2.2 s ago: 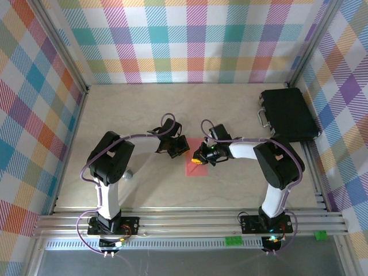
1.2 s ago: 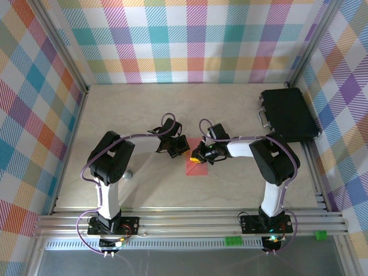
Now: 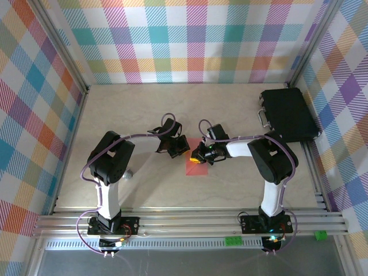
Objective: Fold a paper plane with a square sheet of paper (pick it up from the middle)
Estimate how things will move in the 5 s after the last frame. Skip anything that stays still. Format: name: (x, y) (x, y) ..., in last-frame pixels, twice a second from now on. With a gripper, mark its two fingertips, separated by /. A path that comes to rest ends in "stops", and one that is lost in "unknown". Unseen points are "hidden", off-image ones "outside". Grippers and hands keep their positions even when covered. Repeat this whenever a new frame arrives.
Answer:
robot's left gripper: (188, 150)/(188, 150) (188, 150)/(188, 150) (188, 150)/(188, 150) (185, 150)/(185, 150) (177, 148)/(179, 147) (183, 154)/(183, 154) (187, 156)/(187, 156) (186, 158)/(186, 158) (186, 158)/(186, 158) (186, 156)/(186, 156) (193, 161)/(193, 161)
robot's right gripper: (190, 159)/(190, 160) (190, 159)/(190, 160) (190, 159)/(190, 159) (190, 159)/(190, 160) (187, 156)/(191, 159) (190, 159)/(191, 160) (191, 160)/(192, 160) (191, 160)/(191, 160) (195, 160)/(195, 160) stops

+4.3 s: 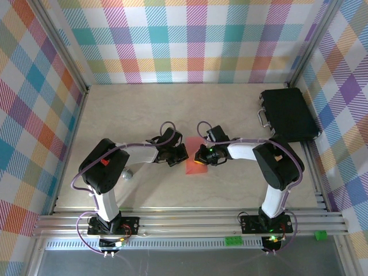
robot's left gripper: (186, 158)/(186, 158) (190, 155)/(190, 155) (193, 163)/(193, 163) stops
robot's right gripper: (196, 160)/(196, 161) (197, 160)/(197, 160) (198, 159)/(198, 159) (198, 159)/(198, 159) (198, 159)/(198, 159) (202, 158)/(202, 159) (215, 154)/(215, 154) (199, 160)/(199, 160) stops

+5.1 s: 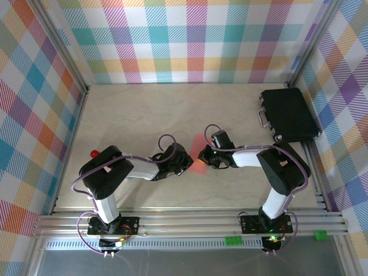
robot's left gripper: (192, 161)/(192, 161) (188, 162)/(189, 162) (179, 164)/(179, 164) (191, 166)/(191, 166) (190, 169)/(190, 169) (190, 169)/(190, 169) (190, 169)/(190, 169) (189, 169)/(189, 169) (191, 160)/(193, 159) (188, 160)/(190, 159) (188, 160)/(189, 159)
robot's right gripper: (199, 158)/(200, 158) (199, 159)/(200, 159) (199, 158)/(199, 159) (198, 160)/(198, 160) (197, 160)/(198, 160) (192, 161)/(193, 161) (193, 166)/(193, 166) (207, 154)/(207, 155) (211, 152)/(215, 155) (205, 160)/(209, 163) (205, 159)/(208, 162)

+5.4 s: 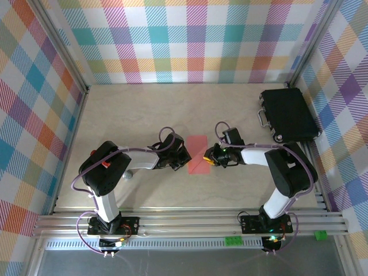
pink folded paper: (198, 155) (198, 154) (198, 154) (198, 154) (198, 154) (197, 155) (197, 155) (196, 147) (194, 143) (191, 139) (187, 137)
robot's left gripper: (189, 159)/(189, 159) (189, 159)/(189, 159) (189, 159)/(189, 159) (189, 159)/(189, 159) (189, 159)/(189, 159) (188, 159)/(188, 159) (187, 160)/(188, 160) (179, 149)/(183, 145) (180, 148)/(189, 140) (184, 143)/(189, 138) (183, 143)/(184, 141)
robot's right gripper: (204, 157)/(206, 160) (202, 157)/(204, 159) (201, 158)/(203, 159) (200, 156)/(202, 158) (200, 157)/(202, 159) (197, 157)/(199, 158) (196, 159)/(198, 160) (198, 149)/(198, 149) (193, 139)/(193, 139) stops

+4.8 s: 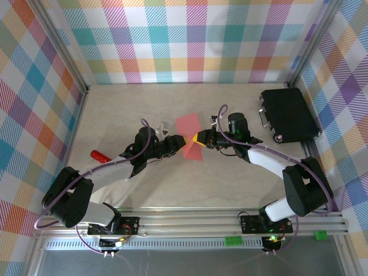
pink folded paper: (190, 137) (179, 135) (153, 131) (169, 150) (177, 151) (177, 151) (178, 153) (187, 158) (190, 159) stops
robot's left gripper: (185, 143)/(187, 141) (175, 138)/(175, 138) (152, 135)/(153, 135) (170, 149)/(172, 150) (170, 148)/(181, 147) (141, 154)/(159, 146) (142, 153)/(159, 145) (149, 155)/(166, 147) (162, 165)/(173, 158) (174, 172)/(180, 168) (178, 175)/(181, 173)
robot's right gripper: (193, 138)/(194, 139) (199, 137)/(205, 142) (213, 141)/(224, 147) (225, 143)/(237, 150) (213, 151)/(222, 156) (179, 156)/(182, 157) (179, 162)/(181, 163) (190, 164)/(195, 163) (195, 163)/(198, 164) (195, 168)/(198, 169) (195, 168)/(198, 169)

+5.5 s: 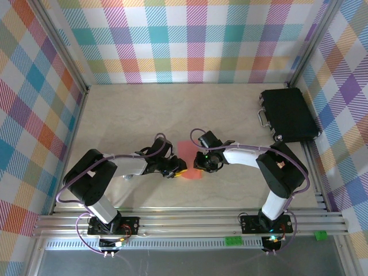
robot's left gripper: (183, 172)/(187, 170) (181, 164)/(184, 162) (182, 164)/(182, 164) (182, 160)/(182, 160) (182, 160)/(182, 160) (182, 160)/(182, 160) (182, 161)/(182, 160) (178, 163)/(180, 160) (174, 155)/(177, 152) (184, 157)/(185, 157) (185, 159)/(185, 158)
robot's right gripper: (195, 168)/(198, 169) (195, 168)/(198, 169) (193, 162)/(204, 163) (193, 164)/(205, 157) (186, 177)/(193, 165) (186, 172)/(191, 163) (184, 171)/(188, 164) (186, 169)/(186, 168) (186, 175)/(186, 174) (186, 175)/(186, 175) (189, 171)/(190, 170)

